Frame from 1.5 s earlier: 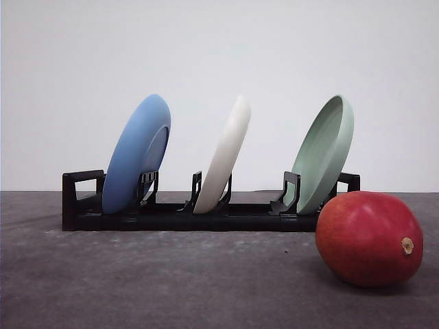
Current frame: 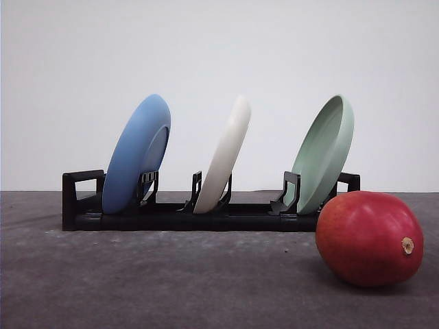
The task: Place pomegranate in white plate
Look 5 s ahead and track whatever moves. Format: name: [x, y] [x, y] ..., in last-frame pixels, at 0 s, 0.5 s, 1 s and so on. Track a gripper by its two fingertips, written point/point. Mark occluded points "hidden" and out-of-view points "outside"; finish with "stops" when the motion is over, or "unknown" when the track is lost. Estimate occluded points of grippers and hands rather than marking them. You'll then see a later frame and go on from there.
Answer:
white plate: [223, 155] [223, 155] [223, 155] [223, 155] [223, 155] [223, 155] [223, 155] [222, 147] [225, 109] [229, 71] [188, 66]
robot's left gripper: outside outside [46, 15]/outside [160, 65]/[181, 54] [220, 117]/[247, 115] [246, 147]/[273, 146] [251, 159]/[254, 159] [253, 129]/[254, 129] [255, 62]/[256, 62] outside [152, 27]/[152, 27]

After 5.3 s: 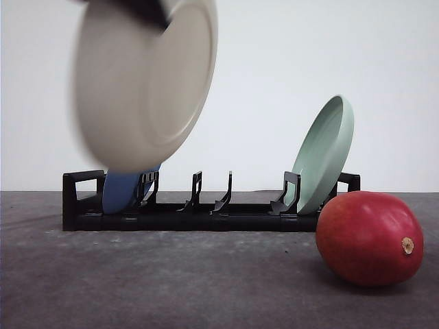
white plate: [145, 75] [133, 123] [165, 217] [165, 245] [165, 267] stops
red pomegranate: [369, 239] [369, 239] [369, 239] [369, 239] [369, 239] [369, 239] [370, 239] [374, 239] [377, 235] [344, 164] [238, 206]
robot's left gripper: [147, 33]/[148, 33] [117, 141]/[117, 142] [126, 258]/[124, 262] [131, 254]/[104, 313] [107, 141]/[127, 132] [9, 45]/[43, 31] outside stops
robot's right gripper: outside outside outside outside outside outside [427, 95]/outside [338, 194]/[400, 210] [342, 259]/[393, 267] [299, 179]/[344, 189] [157, 213]/[208, 220]

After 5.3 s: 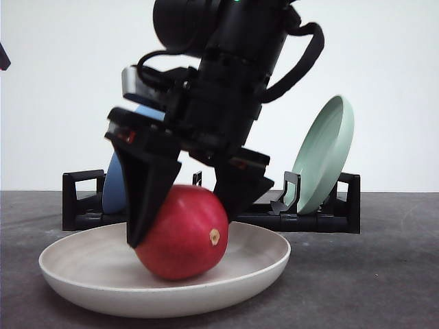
robot's right gripper: [127, 254]/[181, 256] [116, 247]/[181, 250] [198, 123]/[246, 145] [370, 112]/[415, 133] [414, 128]/[415, 128] [414, 128]/[415, 128] [414, 128]/[415, 128] [414, 128]/[415, 128] [414, 128]/[415, 128] [414, 128]/[415, 128] outside

